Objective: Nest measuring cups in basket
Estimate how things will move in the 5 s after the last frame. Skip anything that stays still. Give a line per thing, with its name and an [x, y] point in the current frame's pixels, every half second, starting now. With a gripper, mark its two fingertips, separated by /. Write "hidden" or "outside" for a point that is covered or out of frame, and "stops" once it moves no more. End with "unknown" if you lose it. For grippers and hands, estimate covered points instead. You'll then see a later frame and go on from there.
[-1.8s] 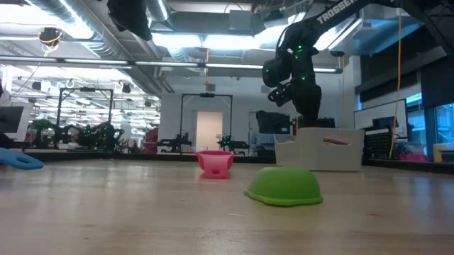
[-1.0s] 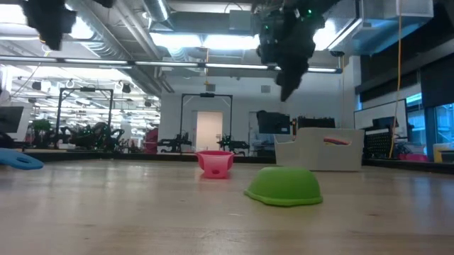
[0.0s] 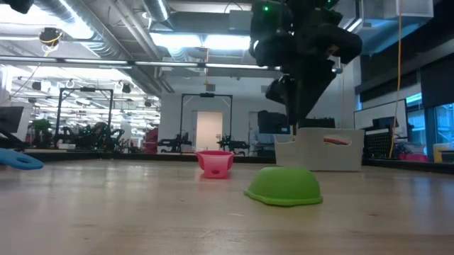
blue measuring cup: [14, 159] [11, 160] [7, 161] [16, 159] [118, 127] [209, 106] [244, 99] [257, 91] [265, 85] [268, 84] [271, 83]
robot's left gripper: outside outside outside outside [127, 137]/[127, 137] [207, 118]/[207, 118] [248, 100]/[248, 100] [250, 96]/[251, 96] [256, 92]/[257, 92] [257, 91]/[257, 91] [260, 88]/[263, 89]
robot's right gripper: [301, 118]/[294, 123] [305, 117]/[297, 122] [309, 117]/[300, 122] [329, 86]/[320, 93] [346, 99]/[339, 105] [321, 93]/[316, 98] [295, 78]/[295, 85] [288, 72]/[289, 81] [286, 71]/[287, 80] [289, 78]/[289, 78] [290, 78]/[290, 78]

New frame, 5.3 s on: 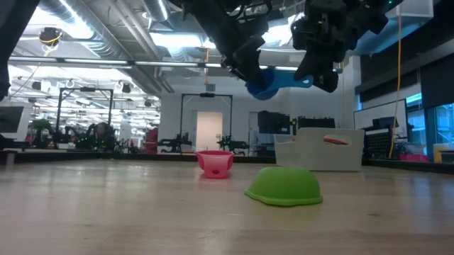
blue measuring cup: [272, 83] [298, 91] [311, 113] [315, 121] [317, 126] [319, 130] stops
robot's left gripper: [261, 87]/[264, 87] [259, 77]/[263, 77] [263, 76]/[266, 75] stops
robot's right gripper: [296, 80]/[296, 80] [321, 86]/[321, 86] [330, 107]/[330, 107] [337, 120]/[337, 121] [336, 125]/[337, 127] [336, 124]/[337, 126] [337, 124]/[338, 127] [338, 127]/[340, 130] [337, 127]/[338, 129] [336, 127]/[338, 130] [329, 115]/[332, 124]

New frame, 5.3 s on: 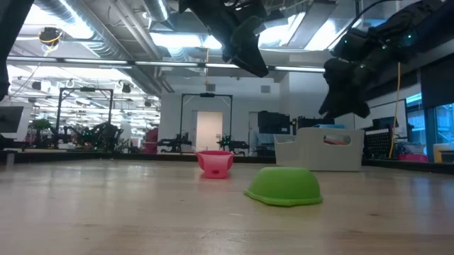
blue measuring cup: [320, 133] [320, 133] [324, 142] stops
pink measuring cup: [215, 164] [215, 164] [215, 164] [215, 164] [215, 164] [215, 164] [214, 164] [208, 163] [224, 150] [283, 99] [312, 72]
robot's left gripper: [264, 75]/[267, 74] [264, 75]/[267, 74] [264, 75]/[268, 74] [267, 72]/[272, 70] [222, 86]/[225, 82] [207, 118]/[210, 115] [203, 155]/[205, 154] [204, 160]/[205, 160] [211, 158]/[211, 158] [283, 113]/[283, 112] [300, 78]/[300, 78]
robot's right gripper: [320, 114]/[324, 120] [317, 122]/[322, 127] [321, 127]/[326, 129] [322, 97]/[325, 102] [343, 94]/[343, 101] [345, 83]/[342, 93] [349, 78]/[344, 89] [347, 81]/[343, 91] [349, 75]/[345, 85] [356, 80]/[353, 87] [355, 75]/[353, 82]

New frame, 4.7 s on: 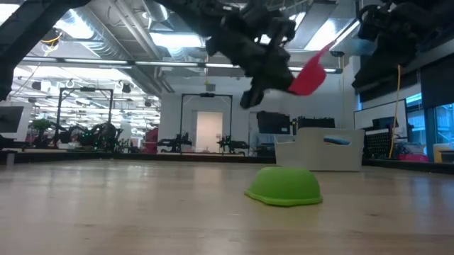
pink measuring cup: [309, 75] [313, 70] [318, 95] [321, 117] [321, 121] [321, 122] hidden hidden hidden hidden hidden
robot's left gripper: [300, 92]/[300, 92] [297, 80]/[297, 80] [302, 105]/[302, 105] [304, 125]/[304, 125] [302, 128]/[303, 128] [302, 128]/[303, 127] [300, 128]/[302, 127] [298, 129]/[305, 125] [304, 107]/[310, 101] [289, 51]/[292, 43] outside
robot's right gripper: [356, 79]/[353, 86] [348, 69]/[346, 74] [339, 56]/[338, 60] [336, 71]/[337, 73] [319, 84]/[322, 84] [315, 111]/[318, 110] [317, 115]/[320, 114] [317, 115]/[320, 114] [315, 114]/[317, 113] [316, 67]/[313, 74] [316, 37]/[308, 50]

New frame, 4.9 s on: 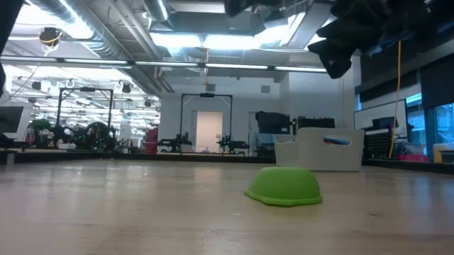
green measuring cup: [284, 186] [284, 186] [284, 186] [284, 186] [285, 184] [286, 182] [287, 177] [288, 169] [286, 150] [288, 99] [302, 87]
robot's left gripper: [279, 3]/outside outside [288, 9]/outside [275, 62]/[285, 35] [290, 135]/[303, 116] [282, 190]/[294, 186] [284, 190]/[294, 186] [283, 191]/[293, 186] [294, 131]/[302, 105] [298, 33]/outside [304, 52]/[309, 19]
robot's right gripper: [317, 37]/[309, 49] [308, 55]/[300, 70] [309, 108]/[304, 120] [310, 145]/[307, 155] [303, 162]/[301, 172] [300, 160]/[297, 171] [303, 153]/[299, 166] [298, 154]/[297, 156] [299, 131]/[299, 131] [299, 66]/[298, 66] [312, 69]/[312, 69]

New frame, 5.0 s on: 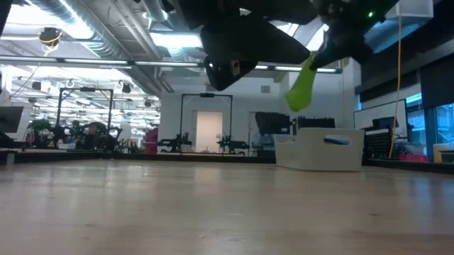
green measuring cup: [302, 87] [314, 116] [312, 118] [312, 120] [312, 120] [312, 125] [313, 126] [313, 128] [314, 130] [317, 134] [321, 139]
robot's right gripper: [312, 69]/[312, 69] [321, 96]/[321, 96] [319, 99]/[319, 99] [320, 102]/[320, 101] [320, 102]/[319, 101] [320, 104]/[319, 100] [318, 103]/[316, 96] [320, 99]/[312, 94] [302, 59]/[299, 53] [317, 95]/[314, 87] [327, 122]/[321, 118]

